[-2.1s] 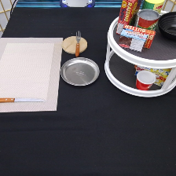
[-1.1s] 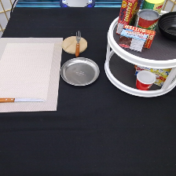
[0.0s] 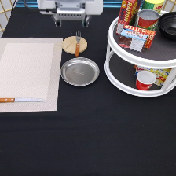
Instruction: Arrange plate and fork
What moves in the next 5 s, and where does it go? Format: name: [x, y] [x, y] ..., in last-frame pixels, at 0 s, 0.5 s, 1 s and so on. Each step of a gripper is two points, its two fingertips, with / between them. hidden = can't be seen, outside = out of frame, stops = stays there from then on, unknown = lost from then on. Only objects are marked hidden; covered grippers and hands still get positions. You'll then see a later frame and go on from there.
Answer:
round metal plate: [80, 71] [80, 71] [80, 71] [80, 71] [80, 71] [80, 72] [77, 73] [71, 71] [64, 70] [57, 69] [47, 70]
gripper: [61, 25]/[83, 25] [62, 42]/[83, 42] [64, 56]/[84, 56] [66, 67]/[85, 67] [69, 70]/[87, 70] [71, 71]/[88, 70] [68, 72]/[86, 72] [62, 71]/[80, 71] [54, 69]/[71, 69] [44, 68]/[61, 69] [33, 66]/[51, 69]

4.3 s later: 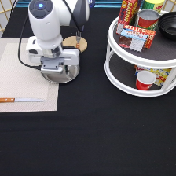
round metal plate: [60, 69] [51, 70] [42, 70] [33, 71] [26, 75] [22, 76] stops
gripper: [48, 68]/[65, 69] [37, 67]/[55, 69] [28, 66]/[45, 69] [20, 70]/[37, 74] [11, 73]/[30, 78] [10, 73]/[28, 77] [21, 69]/[41, 73] [31, 60]/[52, 63] [37, 52]/[58, 54] [48, 43]/[68, 43] [60, 36]/[80, 35]

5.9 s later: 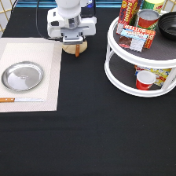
fork with wooden handle: [78, 44] [78, 44] [78, 44] [77, 44] [76, 44] [77, 45] [76, 41] [60, 32] [46, 25] [43, 26] [43, 30]
gripper: [65, 42]/[82, 41] [65, 46]/[82, 46] [68, 48]/[84, 47] [68, 48]/[84, 47] [67, 49]/[81, 49] [74, 49]/[77, 50] [73, 47]/[76, 47] [60, 37]/[63, 37] [42, 31]/[46, 30] [37, 29]/[40, 29] [37, 33]/[39, 34]

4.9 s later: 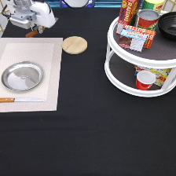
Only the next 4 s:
fork with wooden handle: [42, 28] [45, 36] [38, 36] [34, 40] [29, 44] [31, 45] [32, 45] stops
gripper: [37, 32]/[39, 33] [39, 38]/[40, 40] [32, 37]/[33, 39] [24, 39]/[24, 41] [23, 44]/[23, 46] [24, 44]/[24, 46] [26, 45]/[25, 47] [24, 37]/[23, 46] [26, 22]/[23, 35]

